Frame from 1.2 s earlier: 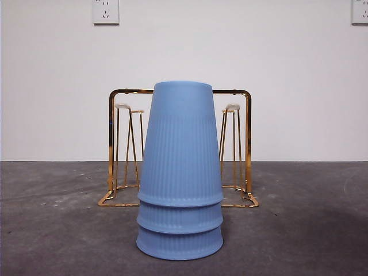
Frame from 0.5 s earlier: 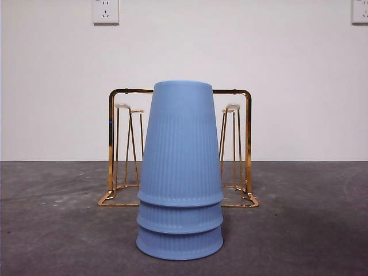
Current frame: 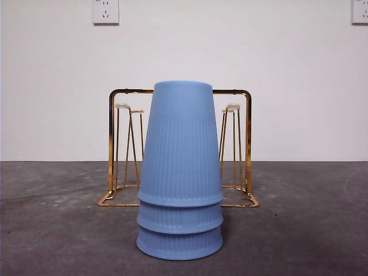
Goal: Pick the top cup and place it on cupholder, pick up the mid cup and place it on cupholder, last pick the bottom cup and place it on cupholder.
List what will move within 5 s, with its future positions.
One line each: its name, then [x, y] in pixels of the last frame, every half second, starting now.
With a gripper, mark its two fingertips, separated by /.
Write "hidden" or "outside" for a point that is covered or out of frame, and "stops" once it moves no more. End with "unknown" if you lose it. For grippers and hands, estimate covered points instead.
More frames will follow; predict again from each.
blue ribbed cup: [181, 145] [181, 145] [181, 145] [181, 145] [181, 145] [180, 145] [178, 141] [182, 66] [213, 24] [236, 79] [232, 132]
blue ribbed cup: [180, 197] [180, 197] [180, 197] [180, 197] [180, 197] [179, 197] [175, 197] [174, 201] stops
right gripper: outside outside outside outside [178, 32]/[227, 64] [151, 82]/[210, 102] [153, 92]/[209, 101] [157, 21]/[214, 40] outside [214, 47]/[257, 52] [210, 89]/[251, 94]

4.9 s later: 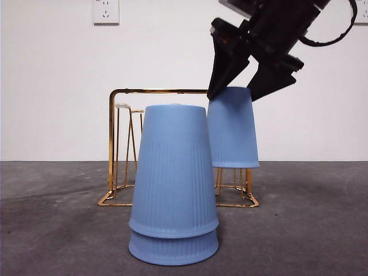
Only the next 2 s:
blue ribbed cup: [232, 129] [231, 139] stops
left gripper: outside outside [36, 13]/[71, 1] [129, 67]/[171, 22] [146, 126]/[206, 121]
right gripper: [209, 98]/[251, 101] [213, 66]/[253, 77] [251, 1]/[288, 23] [284, 4]/[322, 43] [293, 0]/[330, 37]

